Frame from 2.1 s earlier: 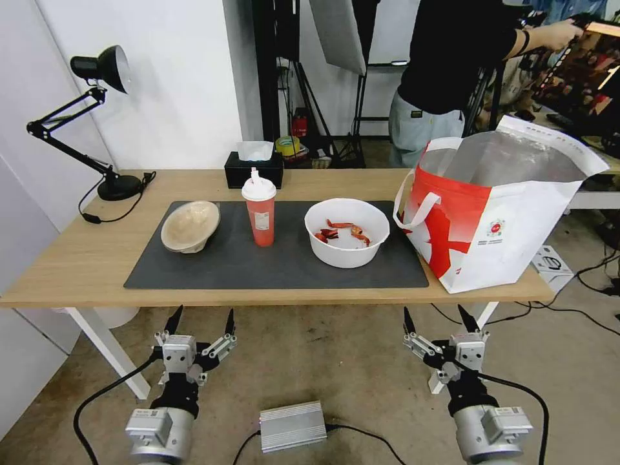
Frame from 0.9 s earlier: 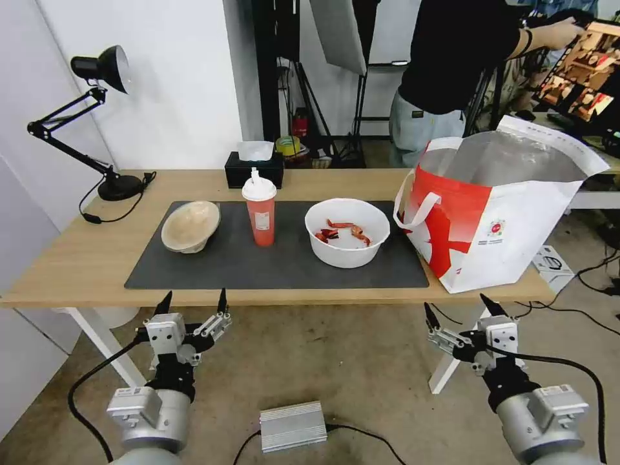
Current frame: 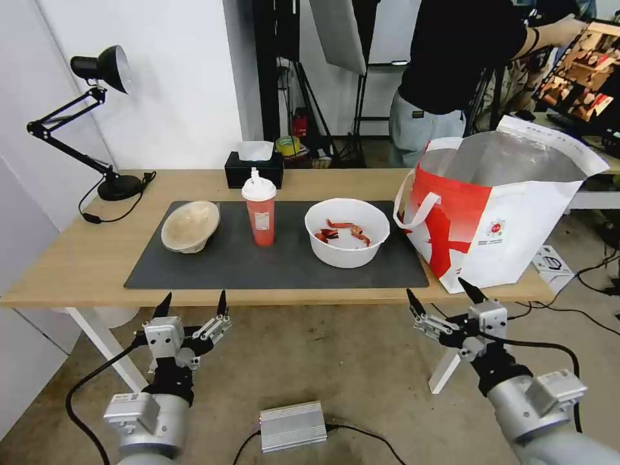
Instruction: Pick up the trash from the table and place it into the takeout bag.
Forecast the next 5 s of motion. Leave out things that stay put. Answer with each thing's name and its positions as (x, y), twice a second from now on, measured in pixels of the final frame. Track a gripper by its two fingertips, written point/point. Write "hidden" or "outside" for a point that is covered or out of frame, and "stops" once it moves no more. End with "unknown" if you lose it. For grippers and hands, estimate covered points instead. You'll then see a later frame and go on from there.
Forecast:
robot's left gripper: (169, 298)/(225, 293) (160, 301)/(217, 295) (157, 302)/(214, 295) (155, 305)/(212, 297) (156, 309)/(213, 301) (154, 311)/(211, 302) stops
robot's right gripper: (461, 281)/(409, 292) (441, 262)/(395, 278) (432, 230)/(388, 252) (398, 206)/(358, 230) (368, 195)/(332, 219) (352, 188)/(320, 212) (343, 203)/(315, 226) (345, 208)/(321, 234) (350, 215)/(327, 242) (353, 225)/(332, 251) (348, 227)/(328, 253)

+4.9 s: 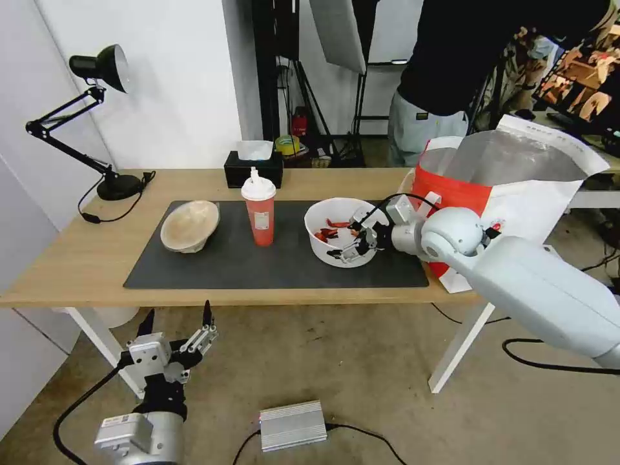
white plastic bowl with food scraps: (347, 232) (347, 232) (347, 232) (346, 231) (345, 230) (348, 227) (351, 225) (349, 213) (343, 195) (338, 165) (345, 121)
robot's left gripper: (152, 314)/(208, 303) (150, 313)/(207, 302) (147, 313)/(205, 301) (147, 313)/(205, 301) (147, 314)/(205, 302) (148, 314)/(206, 302) (146, 313)/(204, 300) (145, 314)/(203, 301) (142, 314)/(201, 301) stops
robot's right gripper: (351, 228)/(330, 254) (342, 225)/(322, 251) (342, 229)/(322, 255) (345, 233)/(326, 259) (344, 238)/(325, 263) (337, 244)/(328, 255) (332, 245)/(332, 245) (328, 239)/(328, 239) (314, 204)/(313, 204) (310, 178)/(310, 178) (315, 135)/(315, 135)

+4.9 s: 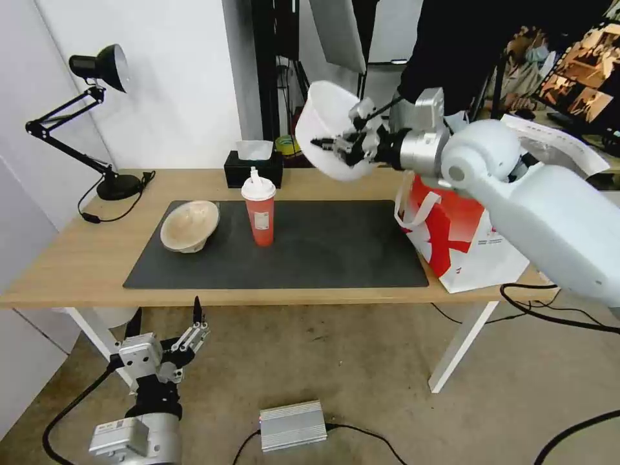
white plastic bowl with food scraps: (341, 131) (362, 81) (404, 82) (444, 97) (467, 130) (463, 152) (459, 159) (457, 174) hidden hidden hidden
robot's right gripper: (313, 143)/(313, 143) (335, 86)/(335, 86) (374, 76)/(374, 76) (414, 100)/(414, 100) (439, 132)/(439, 132) (438, 153)/(437, 153) (433, 157)/(433, 157) (440, 152)/(424, 158) (457, 147)/(426, 161) (473, 149)/(439, 169) (471, 152)/(437, 175)

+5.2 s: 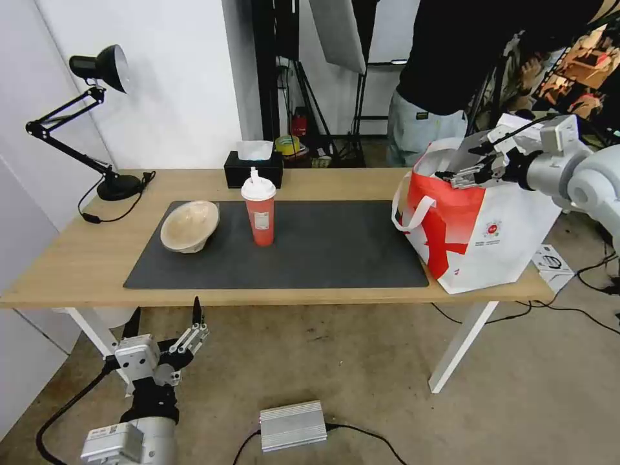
robot's left gripper: (137, 312)/(198, 300) (135, 312)/(196, 299) (135, 311)/(196, 298) (135, 311)/(195, 298) (130, 312)/(192, 298) (130, 313)/(192, 299) (130, 314)/(192, 300) (133, 315)/(194, 301) (133, 317)/(194, 303) (129, 319)/(191, 304) (123, 323)/(186, 307)
robot's right gripper: (471, 150)/(437, 173) (470, 144)/(435, 166) (469, 117)/(424, 130) (463, 162)/(413, 166) (445, 232)/(397, 229) (447, 287)/(396, 285) (438, 317)/(387, 315) (443, 305)/(391, 304) (438, 300)/(387, 301) (413, 275)/(363, 285) (362, 250)/(318, 275)

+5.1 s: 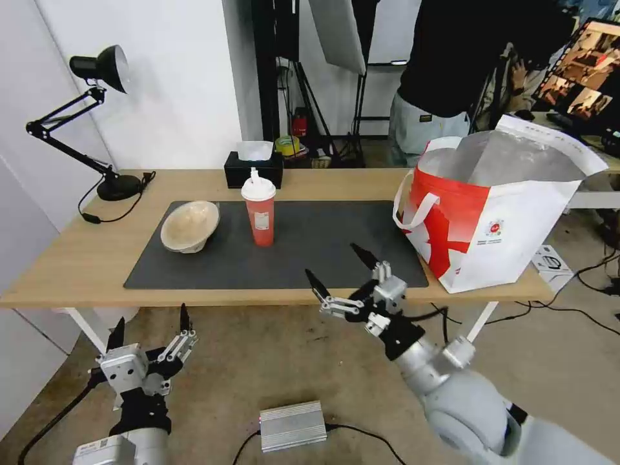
robot's left gripper: (121, 323)/(184, 307) (113, 323)/(177, 306) (113, 325)/(177, 307) (122, 329)/(184, 312) (125, 330)/(186, 313) (126, 332)/(187, 315) (126, 333)/(187, 316) (132, 334)/(191, 317) (133, 334)/(193, 317) (138, 334)/(197, 318) (139, 335)/(197, 319)
robot's right gripper: (350, 245)/(307, 271) (318, 229)/(278, 251) (324, 232)/(284, 248) (310, 231)/(270, 246) (296, 215)/(256, 227) (283, 207)/(244, 215) (278, 204)/(239, 210) (283, 206)/(246, 210) (275, 202)/(238, 207) (278, 197)/(242, 201) (266, 200)/(234, 204)

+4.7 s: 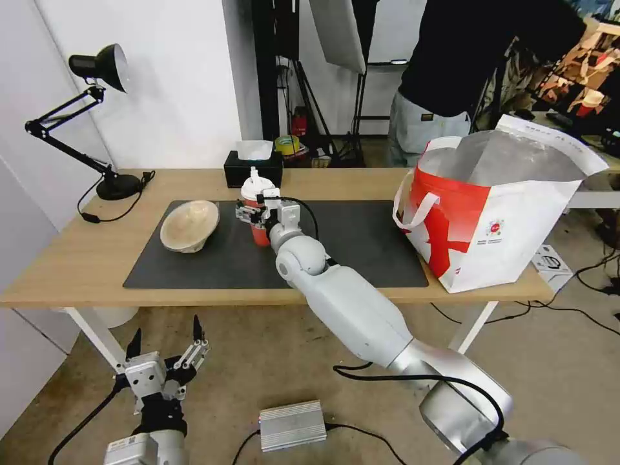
red cup with white lid and straw: (260, 209) (253, 211) (256, 209) (270, 192) (292, 169) (323, 143) (367, 124) (419, 110) (457, 99) (469, 99) (475, 123)
robot's left gripper: (138, 334)/(197, 318) (140, 335)/(198, 319) (141, 335)/(199, 320) (137, 335)/(196, 318) (130, 331)/(190, 315) (125, 330)/(187, 313) (124, 329)/(187, 312) (129, 328)/(191, 312) stops
robot's right gripper: (274, 196)/(238, 201) (263, 204)/(237, 207) (254, 210)/(247, 211) (264, 189)/(263, 189) (287, 171)/(286, 171) (317, 134)/(316, 134) (371, 127)/(369, 127) (422, 111)/(421, 111) (455, 94)/(454, 93) (468, 91)/(467, 91) (474, 118)/(472, 118)

